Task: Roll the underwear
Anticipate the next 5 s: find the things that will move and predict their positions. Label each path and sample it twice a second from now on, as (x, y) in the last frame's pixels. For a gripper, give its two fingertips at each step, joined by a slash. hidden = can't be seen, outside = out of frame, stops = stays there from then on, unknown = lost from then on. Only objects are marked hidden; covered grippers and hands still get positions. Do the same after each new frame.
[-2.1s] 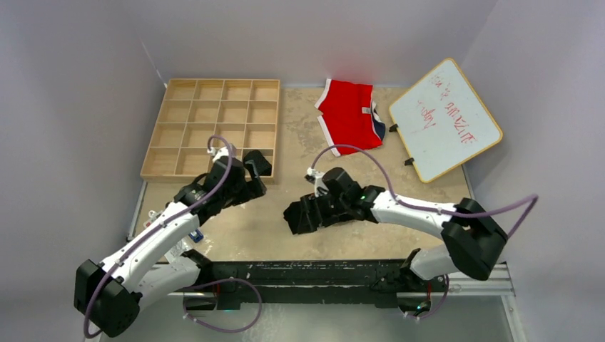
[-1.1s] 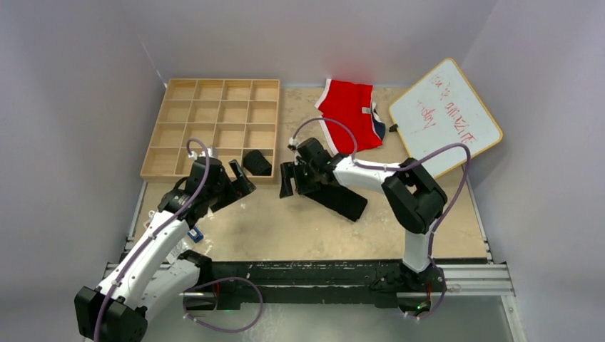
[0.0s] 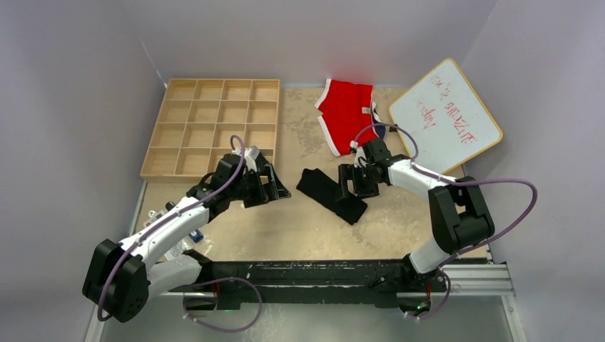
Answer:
black underwear: (332, 196) (318, 201) (309, 205) (308, 205) (307, 205) (307, 205) (306, 205) (304, 206) stops
robot's left gripper: (269, 200)/(290, 194) (266, 196)/(287, 188) (266, 201)/(285, 194) (270, 223)/(287, 217) (282, 228)/(294, 224) (291, 227)/(296, 225) (293, 226)/(294, 226) (291, 226)/(292, 226) (285, 226)/(286, 226) stops
robot's right gripper: (337, 199)/(356, 198) (307, 223)/(323, 224) (314, 228)/(322, 232) (312, 232)/(313, 232) (311, 232)/(312, 232) (311, 231)/(311, 232) (310, 228)/(313, 230) (314, 202)/(325, 191) (303, 245)/(299, 226) (298, 241)/(294, 231) (295, 236)/(295, 236)

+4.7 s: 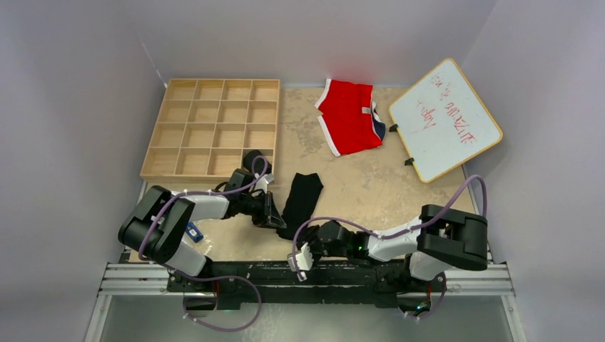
robot's left gripper: (285, 226)/(286, 226) (283, 226)/(286, 225) (273, 217)/(281, 214) (270, 211)/(278, 209) (271, 211)/(278, 208) (275, 218)/(283, 216) (281, 225)/(288, 221) (286, 220)/(293, 217) (291, 216)/(293, 214) (288, 213)/(291, 212) (286, 218)/(289, 217)
robot's right gripper: (297, 240)/(295, 233) (295, 236)/(295, 236) (294, 231)/(294, 231) (295, 225)/(295, 225) (302, 216)/(302, 216) (306, 217)/(306, 217) (305, 217)/(305, 217) (308, 217)/(308, 217) (309, 217)/(310, 217) (314, 207)/(320, 207) (320, 202)/(332, 186)

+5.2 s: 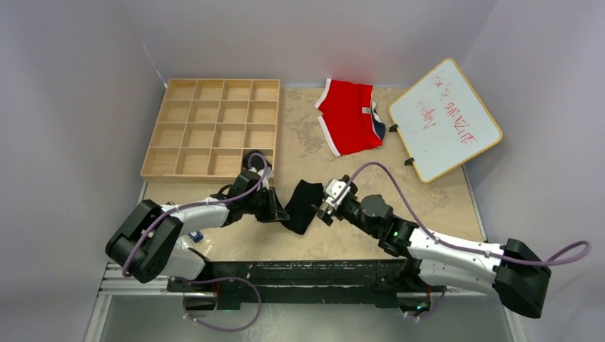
robot's left gripper: (286, 218)/(289, 217) (285, 218)/(288, 218) (285, 219)/(288, 218) (285, 219)/(288, 218) (280, 220)/(289, 216) (278, 220)/(285, 217) (270, 218)/(280, 214) (266, 212)/(277, 208) (268, 212)/(279, 208) (272, 216)/(283, 214) (276, 218)/(288, 215)
robot's right gripper: (313, 203)/(328, 181) (302, 223)/(312, 198) (296, 241)/(295, 224) (296, 229)/(297, 220) (295, 226)/(295, 226) (293, 230)/(293, 230) (293, 232)/(293, 232) (296, 229)/(296, 228) (298, 225)/(298, 225) (303, 221)/(303, 221) (305, 217)/(306, 218)

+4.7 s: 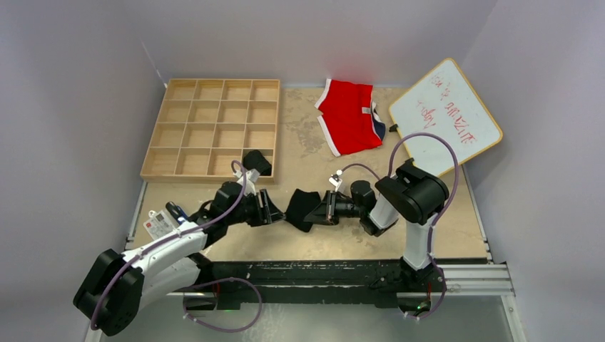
robot's left gripper: (275, 217)/(285, 215) (275, 218)/(289, 213) (284, 215)/(295, 209) (290, 212)/(294, 210) (291, 212)/(295, 210) (291, 212)/(294, 210) (291, 211)/(295, 210) (291, 212)/(296, 210) (279, 216)/(292, 209) (271, 224)/(284, 216) (280, 222)/(288, 214)
robot's right gripper: (305, 219)/(305, 219) (306, 216)/(306, 217) (306, 216)/(307, 217) (306, 214)/(308, 216) (316, 203)/(327, 199) (301, 228)/(305, 211) (302, 223)/(305, 211) (302, 219)/(303, 217) (292, 225)/(292, 225) stops

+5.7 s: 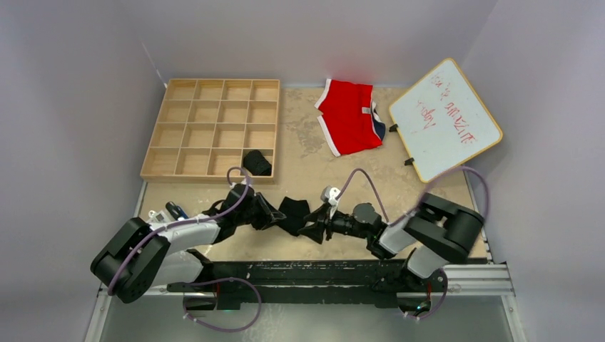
black underwear: (294, 216) (292, 216) (292, 216) (289, 215) (287, 216) (288, 219) (288, 219) (287, 218) (286, 217) (285, 218) (284, 230)
robot's left gripper: (281, 218)/(284, 216) (280, 219)/(283, 216) (280, 219)/(283, 217) (279, 219)/(281, 217) (268, 221)/(280, 212) (263, 221)/(278, 209) (274, 222)/(281, 215) (276, 219)/(278, 218) (277, 219)/(278, 217) (273, 220)/(278, 215) (258, 221)/(275, 207)
robot's right gripper: (297, 230)/(302, 219) (289, 236)/(293, 220) (285, 237)/(287, 223) (284, 228)/(284, 227) (285, 228)/(285, 228) (286, 228)/(286, 228) (286, 228)/(286, 228) (286, 235)/(290, 221) (287, 234)/(289, 218) (286, 224)/(286, 223) (285, 237)/(286, 236)

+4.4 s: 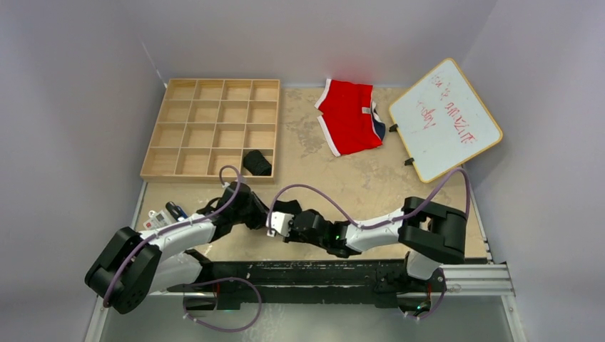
black underwear: (285, 216) (285, 230) (283, 230) (283, 229) (283, 229) (283, 227) (286, 226) (286, 227) (283, 227) stops
robot's left gripper: (275, 219)/(277, 216) (260, 222)/(276, 208) (255, 220)/(273, 207) (259, 231)/(274, 220) (267, 234)/(278, 222) (271, 227)/(279, 220) (273, 224)/(281, 218) (274, 224)/(282, 218) (267, 228)/(283, 216) (274, 228)/(285, 215) (276, 227)/(286, 217)
robot's right gripper: (286, 223)/(287, 223) (285, 238)/(286, 236) (284, 234)/(285, 233) (285, 232)/(286, 232) (285, 231)/(286, 231) (285, 226)/(289, 226) (296, 215)/(305, 207) (287, 231)/(290, 220) (285, 227)/(286, 226) stops

